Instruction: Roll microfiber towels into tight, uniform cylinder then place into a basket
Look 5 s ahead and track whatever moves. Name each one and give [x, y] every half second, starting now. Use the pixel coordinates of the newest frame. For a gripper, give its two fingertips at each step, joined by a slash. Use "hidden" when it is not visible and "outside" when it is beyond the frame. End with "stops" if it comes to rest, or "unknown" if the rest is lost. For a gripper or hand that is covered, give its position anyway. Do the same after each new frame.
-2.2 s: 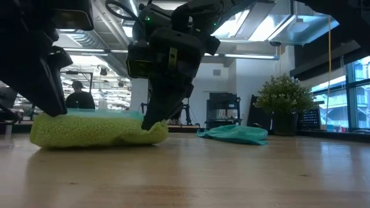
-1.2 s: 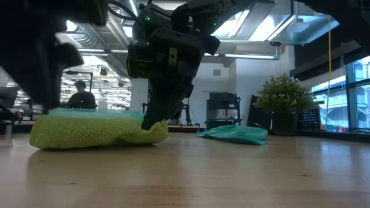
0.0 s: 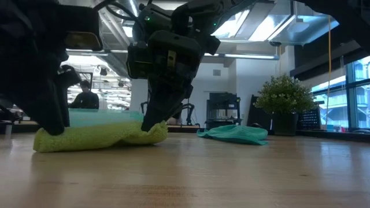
yellow-green microfiber towel: [101, 136] [101, 137] [93, 136] [95, 127] [105, 127] [119, 129] [125, 129] [132, 125] [126, 134] [123, 135] [121, 133]
robot's left gripper: [65, 132]/[59, 132] [58, 148]/[54, 148] [46, 134]/[45, 133] [53, 107]/[53, 107] [73, 104]/[73, 104] [94, 112]/[94, 112] [91, 135]/[91, 135] [88, 138]/[88, 138] [86, 138]/[86, 138] [86, 138]/[86, 138] [87, 116]/[86, 116]
robot's right gripper: [145, 130]/[145, 131] [143, 129]/[143, 130] [143, 129]/[143, 130] [145, 130]/[145, 130] [148, 131]/[148, 132] [150, 127]/[150, 128] [153, 117]/[153, 118] [157, 98]/[157, 99] [157, 131]/[158, 132] [158, 140]/[158, 141] [157, 141]/[157, 142]

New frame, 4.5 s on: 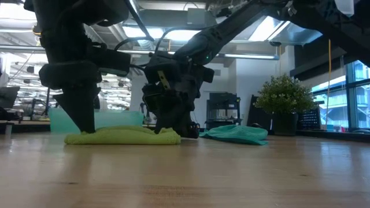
yellow-green microfiber towel: [123, 135] [121, 133] [118, 131] [120, 135] [121, 134] [123, 131] [122, 133] [118, 134] [115, 135] [113, 135] [124, 132]
robot's left gripper: [86, 138]/[86, 138] [87, 116]/[86, 116] [110, 109]/[108, 107] [95, 136]/[94, 137] [89, 143]/[87, 144] [88, 144]/[87, 145] [87, 145]/[86, 145] [85, 144]/[83, 145] [86, 140]/[84, 140] [86, 140]/[84, 140] [82, 127]/[79, 126]
robot's right gripper: [158, 140]/[158, 141] [157, 141]/[157, 142] [156, 141]/[156, 142] [156, 142]/[156, 142] [151, 130]/[157, 140] [167, 91]/[167, 100] [141, 98]/[137, 104] [145, 130]/[143, 132] [148, 144]/[145, 145] [147, 155]/[146, 155] [154, 136]/[154, 136]

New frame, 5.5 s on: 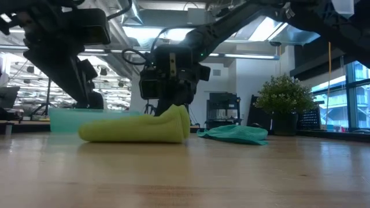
yellow-green microfiber towel: [139, 128] [145, 125] [152, 128] [150, 128] [151, 128] [151, 129] [149, 128] [150, 128] [149, 129] [146, 130] [145, 130]
robot's left gripper: [85, 102]/[81, 98] [96, 123]/[93, 122] [109, 112]/[106, 110] [105, 119]/[101, 119] [106, 128]/[102, 129] [102, 142]/[102, 142] [110, 113]/[110, 113] [127, 106]/[127, 106] [91, 115]/[91, 115] [92, 116]/[92, 116] [98, 111]/[98, 111]
robot's right gripper: [157, 118]/[157, 119] [161, 111]/[161, 112] [167, 119]/[167, 119] [167, 120]/[167, 121] [167, 121]/[167, 122] [167, 122]/[167, 123] [166, 131]/[166, 132] [166, 135]/[166, 136] [171, 137]/[171, 138] [173, 140]/[173, 141] [174, 143]/[175, 144]

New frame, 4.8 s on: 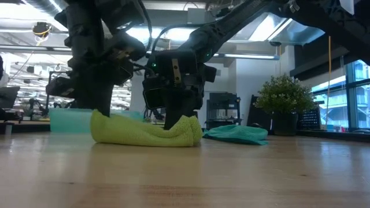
yellow-green microfiber towel: [145, 131] [144, 129] [144, 127] [141, 128] [138, 133] [139, 134] [141, 134] [145, 132] [145, 131] [144, 132] [141, 135]
robot's left gripper: [105, 117]/[105, 117] [74, 104]/[74, 104] [71, 124]/[71, 124] [86, 125]/[86, 125] [90, 126]/[90, 126] [103, 126]/[103, 126] [98, 142]/[98, 142] [93, 144]/[93, 144] stops
robot's right gripper: [174, 143]/[174, 143] [175, 128]/[175, 128] [168, 113]/[168, 113] [168, 120]/[168, 121] [166, 154]/[166, 155] [165, 157]/[166, 158] [159, 150]/[162, 156] [170, 120]/[174, 129] [180, 91]/[180, 99] [168, 115]/[167, 120] [171, 142]/[169, 143]

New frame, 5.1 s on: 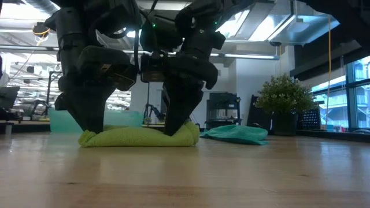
yellow-green microfiber towel: [140, 136] [138, 136] [133, 136] [133, 136] [126, 131] [103, 129] [104, 129] [104, 129] [104, 129] [100, 128] [92, 127]
robot's left gripper: [91, 144]/[91, 144] [89, 144]/[89, 144] [77, 146]/[77, 146] [78, 145]/[78, 145] [78, 112]/[78, 112] [52, 112]/[52, 112] [58, 113]/[58, 113] [64, 114]/[61, 112] [53, 90]/[49, 86] [21, 77]/[12, 72] [3, 77]/outside
robot's right gripper: [171, 143]/[169, 144] [166, 141]/[164, 142] [168, 141]/[166, 143] [168, 141]/[166, 143] [165, 141]/[163, 142] [161, 140]/[159, 141] [162, 148]/[161, 149] [161, 148]/[160, 149] [161, 148]/[160, 149] [154, 145]/[153, 147] [140, 140]/[139, 142]

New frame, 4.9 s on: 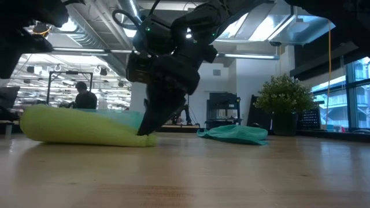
yellow-green microfiber towel: [84, 127] [123, 128] [123, 128] [112, 128] [131, 129] [166, 130] [181, 131] [196, 131] [211, 132] stops
robot's left gripper: [0, 77]/outside [33, 69]/[24, 65] [47, 69]/[38, 65] [46, 69]/[38, 66] [47, 69]/[38, 66] [65, 67]/[58, 64] [69, 68]/[62, 65] [69, 68]/[63, 65] [75, 67]/[70, 64] [85, 73]/[83, 70] [88, 73]/[82, 67]
robot's right gripper: [140, 140]/[139, 142] [175, 151]/[175, 152] [171, 149]/[171, 151] [162, 144]/[163, 147] [183, 147]/[183, 151] [216, 152]/[216, 154] [252, 149]/[248, 149] [254, 147]/[251, 149] stops

